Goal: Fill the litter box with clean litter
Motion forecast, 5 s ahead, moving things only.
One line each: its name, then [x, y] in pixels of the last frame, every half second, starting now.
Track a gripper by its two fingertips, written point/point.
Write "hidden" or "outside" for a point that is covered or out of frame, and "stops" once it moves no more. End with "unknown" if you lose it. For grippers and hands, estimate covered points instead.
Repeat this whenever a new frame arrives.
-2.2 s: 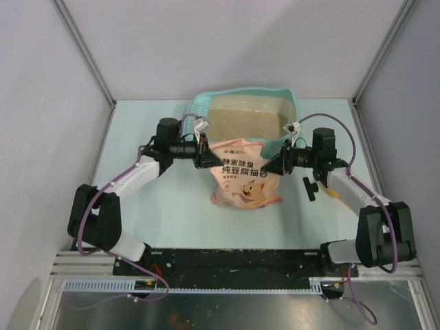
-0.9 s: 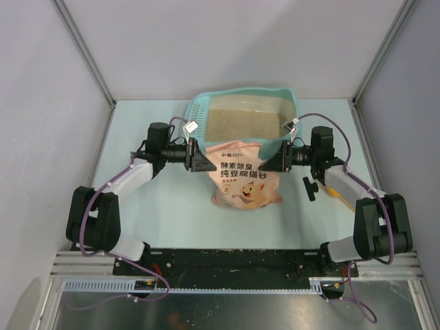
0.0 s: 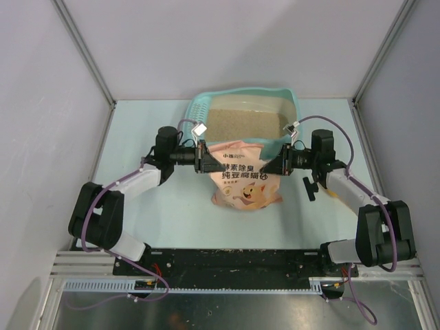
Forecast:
pink cat litter bag: [244, 176] [242, 176] [242, 179] [242, 181] [242, 182] [243, 184] [244, 190] stops
robot's left gripper: [225, 169]/[225, 169] [219, 171]/[219, 171] [217, 171]/[217, 171] [215, 172]/[216, 170] [219, 147]/[222, 166] [239, 175]/[236, 192] [238, 182]/[237, 187] [235, 185]/[235, 186] stops
robot's right gripper: [260, 170]/[261, 170] [258, 171]/[258, 171] [258, 175]/[258, 175] [259, 179]/[259, 179] [258, 179]/[258, 179] [257, 181]/[257, 181] [260, 179]/[260, 181] [267, 166]/[270, 162] [256, 196]/[258, 180] [255, 191]/[257, 176] [258, 193]/[259, 181]

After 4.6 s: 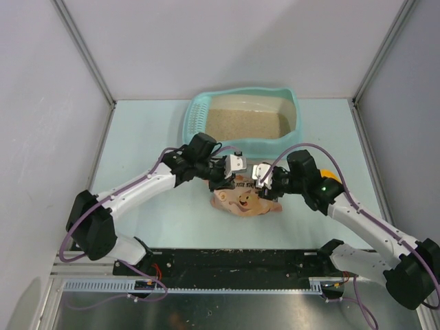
pink cat litter bag: [244, 194] [245, 193] [243, 195] [240, 199] [233, 196] [231, 194] stops
robot's left gripper: [234, 186]/[234, 187] [234, 185]/[234, 187] [223, 185]/[223, 186] [216, 188]/[216, 188] [206, 179]/[207, 185] [231, 180]/[231, 184] [228, 184]/[228, 184] [227, 184]/[227, 184] [227, 184]/[227, 184] [235, 175]/[235, 178] [241, 177]/[241, 177]
robot's right gripper: [256, 192]/[257, 177] [258, 193]/[259, 182] [258, 189]/[259, 186] [254, 186]/[254, 186] [244, 179]/[244, 179] [242, 179]/[242, 179] [253, 178]/[256, 165] [247, 178]/[250, 166] [246, 179]/[246, 177] [247, 178]/[247, 178] [249, 179]/[250, 176]

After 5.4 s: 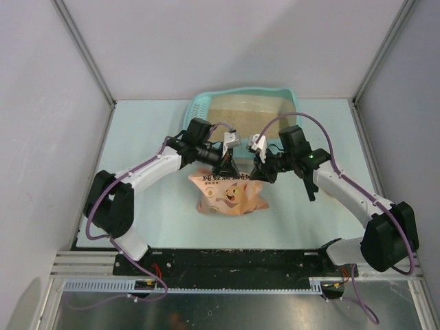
black bag clip: [310, 188] [310, 188] [310, 188] [310, 188] [310, 188] [310, 188] [310, 188] [307, 185] [301, 179] [269, 188] [262, 181]
robot's left gripper: [241, 177]/[241, 177] [247, 172]/[247, 175] [247, 175]/[247, 175] stops
robot's right gripper: [250, 177]/[250, 177] [250, 177]/[250, 177] [250, 176]/[250, 176] [285, 163]/[292, 157] [316, 187]/[323, 186] [316, 191]/[324, 191] [314, 191]/[319, 191] [312, 188]/[312, 188] [310, 181]/[310, 181] [277, 191]/[277, 191] [268, 184]/[268, 184]

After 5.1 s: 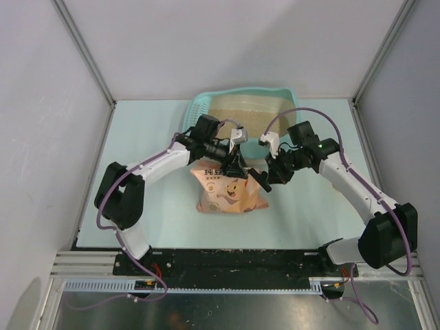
black bag clip: [261, 179] [261, 179] [261, 179] [261, 180] [262, 180] [273, 171] [275, 173] [271, 176] [262, 171] [259, 175] [256, 178]
robot's left gripper: [249, 171]/[249, 178] [251, 174]/[251, 174] [251, 176]/[251, 176] [252, 176]/[252, 176] [252, 175]/[252, 177] [252, 176]/[252, 176] [252, 176]/[252, 176] [252, 174]/[252, 177] [231, 170]/[231, 174] [221, 179]/[222, 182] [220, 181]/[220, 181]
robot's right gripper: [267, 182]/[267, 182] [267, 181]/[267, 181] [272, 173]/[279, 165] [264, 182]/[269, 174] [265, 180]/[265, 180] [277, 170]/[277, 170] [279, 172]/[279, 172] [275, 175]/[275, 175] [266, 168]/[266, 168] [263, 173]/[263, 173] [259, 176]/[259, 176]

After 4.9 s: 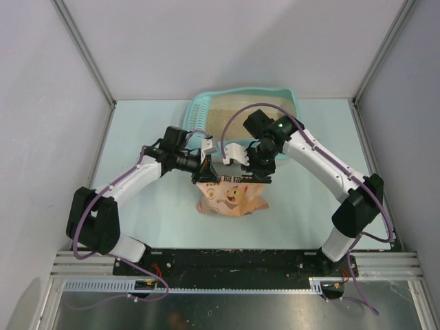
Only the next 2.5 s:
black bag clip: [256, 179] [254, 177] [249, 179] [248, 179] stops
robot's right gripper: [259, 176]/[259, 176] [257, 174]/[257, 174] [253, 176]/[253, 176] [248, 178]/[248, 178] [247, 180]/[247, 177] [250, 183]/[248, 170]

